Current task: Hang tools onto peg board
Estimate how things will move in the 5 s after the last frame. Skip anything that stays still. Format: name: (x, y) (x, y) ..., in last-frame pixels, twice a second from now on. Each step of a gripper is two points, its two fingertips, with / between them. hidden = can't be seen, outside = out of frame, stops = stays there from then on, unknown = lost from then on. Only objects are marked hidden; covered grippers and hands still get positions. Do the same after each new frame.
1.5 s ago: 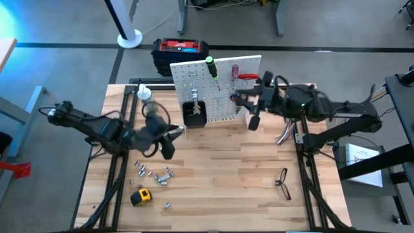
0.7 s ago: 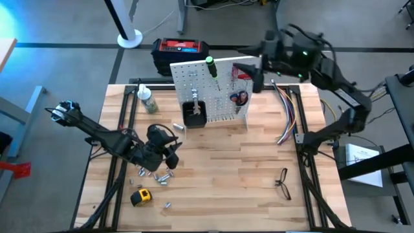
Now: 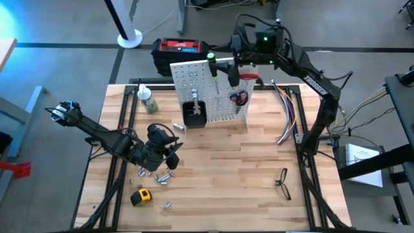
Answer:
robot's right gripper: (210, 65)/(212, 52) (209, 64)/(210, 58) (215, 60)/(216, 54) (215, 58)/(216, 53) (213, 61)/(215, 53) (211, 66)/(213, 58) (210, 64)/(211, 59) (210, 64)/(210, 60) (206, 69)/(206, 63) (205, 66)/(205, 54) (225, 51)/(228, 38)

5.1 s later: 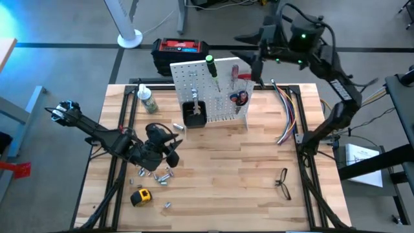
robot's left gripper: (179, 135)/(183, 140) (173, 91)/(177, 96) (198, 61)/(201, 66) (211, 55)/(214, 60) (206, 58)/(210, 63) (200, 66)/(203, 72) (194, 86)/(197, 93) (179, 96)/(183, 102) (171, 113)/(175, 119) (164, 141)/(168, 145) (169, 154)/(171, 158)
robot's right gripper: (232, 51)/(235, 40) (265, 65)/(266, 59) (279, 72)/(279, 72) (282, 77)/(282, 76) (280, 74)/(280, 74) (256, 80)/(256, 80) (237, 74)/(237, 73) (241, 67)/(241, 66) (258, 71)/(258, 71) (258, 111)/(258, 111) (255, 133)/(255, 133)

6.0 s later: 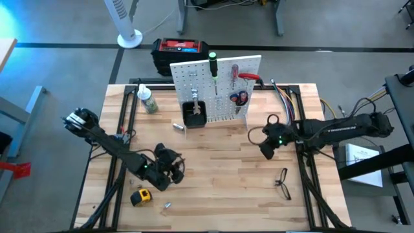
black-framed glasses: (283, 184) (283, 184) (283, 184) (283, 183) (283, 182) (278, 181) (257, 182) (239, 184) (233, 190) (229, 193) (228, 190)
robot's left gripper: (182, 155)/(185, 159) (193, 173)/(193, 177) (198, 161)/(199, 166) (197, 160)/(198, 165) (190, 158)/(191, 163) (190, 158)/(192, 163) (200, 166)/(200, 171) (217, 175)/(217, 181) (219, 178)/(218, 184) (220, 185)/(219, 192) (225, 184)/(224, 190)
robot's right gripper: (259, 146)/(259, 146) (266, 156)/(266, 156) (281, 177)/(282, 177) (280, 181)/(286, 176) (273, 183)/(281, 180) (272, 178)/(272, 178) (242, 184)/(242, 184) (240, 194)/(240, 194) (229, 200)/(229, 200) (238, 205)/(238, 205) (235, 199)/(235, 199)

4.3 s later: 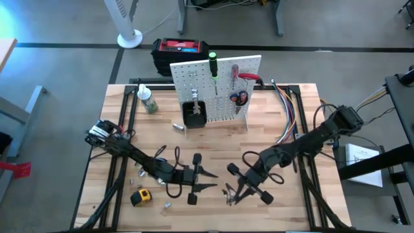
black-framed glasses: (230, 194) (228, 191) (227, 189) (226, 189) (225, 189) (225, 187) (224, 183) (224, 183) (226, 172) (228, 142) (225, 113)
robot's left gripper: (218, 179)/(217, 185) (224, 185)/(223, 191) (227, 182)/(225, 188) (228, 181)/(226, 187) (227, 181)/(227, 182) (227, 173)/(227, 173) (225, 167)/(225, 167) (225, 164)/(225, 170) (219, 163)/(220, 171) (196, 150)/(198, 157) (194, 150)/(196, 156)
robot's right gripper: (233, 203)/(233, 203) (236, 200)/(236, 200) (233, 197)/(233, 197) (227, 195)/(227, 195) (227, 196)/(227, 196) (230, 204)/(230, 204) (227, 197)/(227, 197) (228, 199)/(228, 199) (229, 194)/(229, 194) (226, 152)/(226, 152) (224, 123)/(224, 123)

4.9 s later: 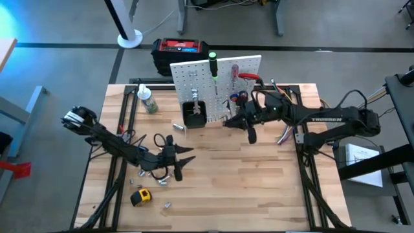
black-framed glasses: (227, 113) (219, 115) (219, 113) (219, 113) (219, 113) (217, 114) (217, 117) (219, 119) (222, 113) stops
robot's right gripper: (225, 124)/(225, 124) (218, 124)/(218, 124) (216, 120)/(216, 120) (216, 119)/(216, 119) (217, 120)/(217, 120) (212, 122)/(212, 122) (213, 121)/(215, 116) (221, 119)/(222, 116) (223, 113)/(223, 113) (223, 108)/(223, 108) (225, 108)/(225, 108)

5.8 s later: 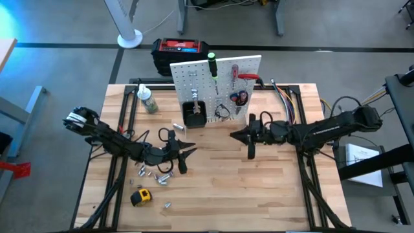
robot's left gripper: (196, 145)/(197, 148) (187, 142)/(187, 142) (183, 153)/(183, 153) (160, 153)/(161, 154) (168, 128)/(170, 135) (175, 124)/(176, 130) (177, 124)/(178, 130) (176, 130)/(176, 132) (170, 133)/(171, 136) (176, 135)/(177, 138) (181, 123)/(182, 126)
robot's right gripper: (230, 135)/(230, 135) (226, 150)/(226, 150) (228, 168)/(228, 168) (223, 164)/(223, 164) (228, 164)/(228, 164) (228, 164)/(228, 164) (229, 164)/(229, 164) (229, 164)/(229, 164) (234, 164)/(234, 164) (234, 164)/(234, 164) (235, 168)/(235, 168)

